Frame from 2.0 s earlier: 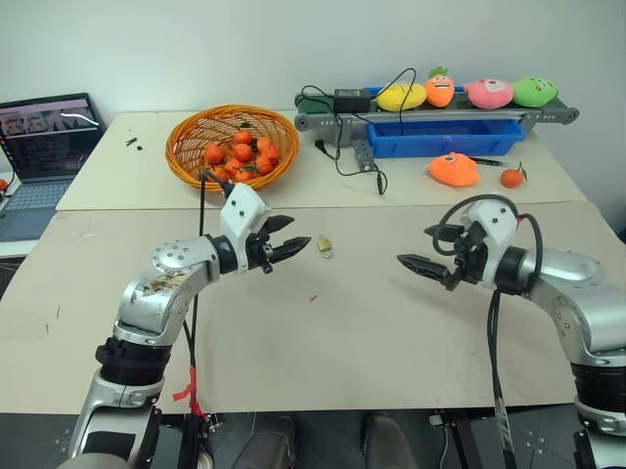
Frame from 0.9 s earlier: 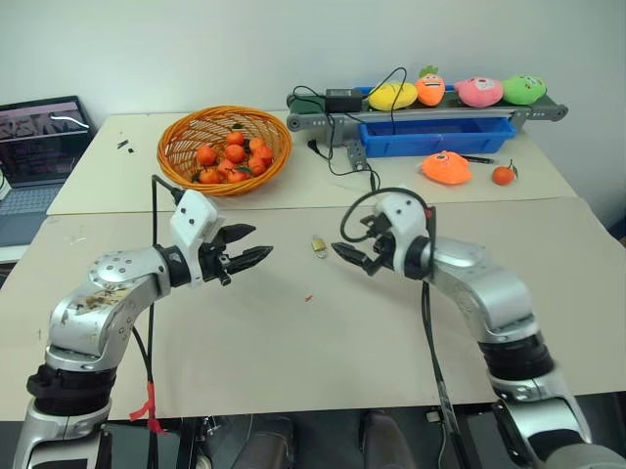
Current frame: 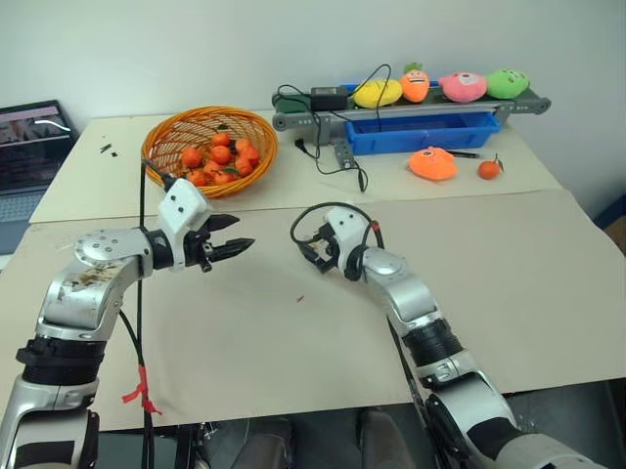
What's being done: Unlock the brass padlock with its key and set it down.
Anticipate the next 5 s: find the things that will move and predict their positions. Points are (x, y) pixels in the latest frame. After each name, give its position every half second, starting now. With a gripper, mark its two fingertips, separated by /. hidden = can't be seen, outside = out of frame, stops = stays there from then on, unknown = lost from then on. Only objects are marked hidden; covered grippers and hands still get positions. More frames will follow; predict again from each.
brass padlock: (307, 246) (300, 246) (299, 246) (303, 253) (312, 264) (322, 283) (318, 300) stops
small silver key: (303, 236) (296, 236) (295, 236) (297, 244) (303, 257) (309, 279) (302, 297) stops
left gripper: (240, 219)/(255, 240) (242, 217)/(256, 238) (238, 217)/(253, 238) (238, 218)/(252, 239) (239, 220)/(253, 241) (243, 226)/(256, 246) (249, 229)/(262, 249) (253, 230)/(265, 250) stops
right gripper: (315, 235)/(297, 243) (309, 239)/(294, 247) (305, 246)/(288, 254) (306, 252)/(291, 260) (313, 261)/(303, 269) (319, 278)/(314, 286) (313, 294)/(307, 303) (321, 291)/(313, 315) (318, 288)/(309, 312) (313, 288)/(303, 312) (316, 296)/(310, 307)

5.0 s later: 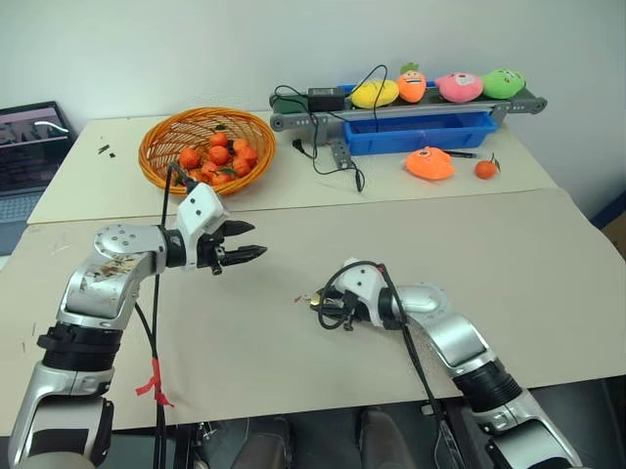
brass padlock: (320, 302) (337, 269) (346, 254) (349, 251) (350, 251) (350, 251) (352, 249) (354, 247) stops
small silver key: (305, 298) (321, 268) (327, 251) (330, 249) (331, 249) (331, 249) (333, 248) (335, 245) stops
left gripper: (255, 227)/(268, 248) (281, 247)/(291, 268) (296, 264)/(305, 281) (313, 257)/(319, 261) (324, 245)/(326, 247) (333, 248)/(334, 250) (337, 245)/(337, 247) (340, 240)/(338, 242) (340, 237)/(339, 240) (343, 238)/(342, 240) (346, 238)/(345, 240)
right gripper: (316, 296)/(310, 307) (329, 259)/(324, 277) (336, 244)/(332, 263) (337, 241)/(335, 261) (338, 240)/(335, 261) (338, 240)/(335, 261) (341, 239)/(337, 259) (343, 237)/(339, 257) stops

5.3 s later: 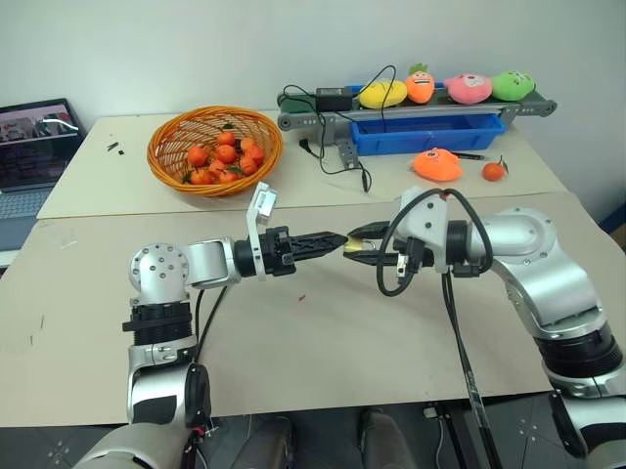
left gripper: (347, 238)/(346, 240) (342, 242)/(342, 244) (339, 245)/(340, 247) (343, 242)/(342, 244) (343, 237)/(342, 240) (350, 233)/(344, 240) (357, 233)/(352, 240) (366, 235)/(362, 239) (364, 235)/(360, 239) (359, 234)/(356, 238) (357, 233)/(354, 237)
right gripper: (347, 234)/(343, 254) (346, 235)/(341, 255) (344, 237)/(340, 257) (347, 234)/(342, 255) (349, 233)/(344, 252) (349, 233)/(344, 252) (350, 232)/(345, 252) (351, 232)/(347, 252) (360, 232)/(354, 254) (387, 232)/(374, 260) (389, 244)/(379, 260)

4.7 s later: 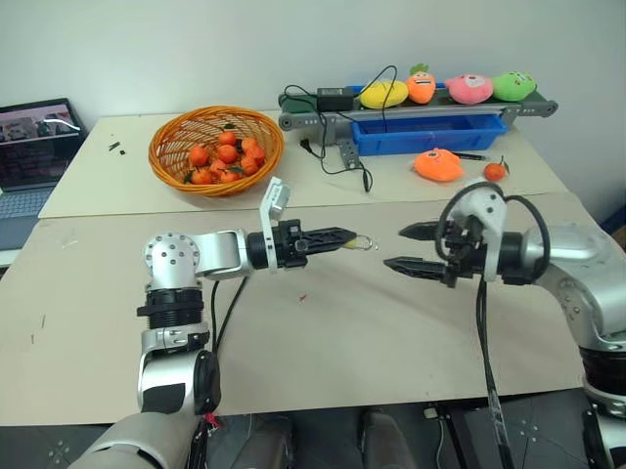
brass padlock: (357, 242) (356, 242) (360, 242) (361, 242) (362, 241) (361, 241) (358, 241) (354, 264) (349, 287) (340, 290) (341, 291)
left gripper: (357, 234)/(354, 237) (357, 233)/(354, 237) (361, 234)/(358, 238) (362, 235)/(359, 239) (363, 235)/(360, 239) (363, 236)/(360, 240) (361, 237)/(358, 241) (358, 260)/(355, 264) (355, 282)/(352, 286) (335, 278)/(330, 283) (299, 241)/(314, 267)
right gripper: (398, 233)/(382, 262) (383, 252)/(377, 259) (372, 247)/(367, 251) (366, 241)/(363, 243) (367, 238)/(364, 240) (369, 235)/(366, 237) (375, 232)/(373, 234) (377, 229)/(375, 231) (379, 227)/(377, 229) (382, 225)/(380, 227) (386, 236)/(384, 238)

